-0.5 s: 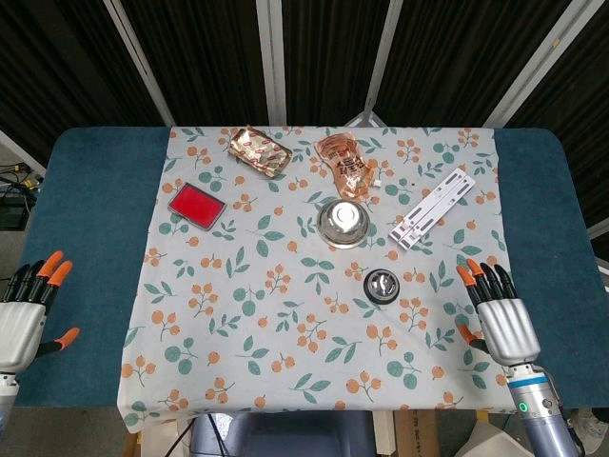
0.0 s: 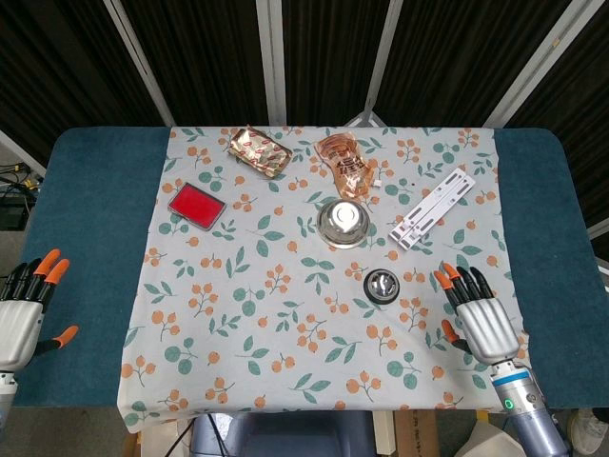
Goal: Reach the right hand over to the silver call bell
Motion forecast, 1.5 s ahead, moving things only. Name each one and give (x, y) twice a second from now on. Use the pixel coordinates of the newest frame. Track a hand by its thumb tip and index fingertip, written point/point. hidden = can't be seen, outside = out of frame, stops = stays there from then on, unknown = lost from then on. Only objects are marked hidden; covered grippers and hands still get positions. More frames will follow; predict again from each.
right robot hand: (444, 322)/(437, 273) (402, 303)/(389, 271) (393, 312)/(375, 277) (388, 305)/(370, 269)

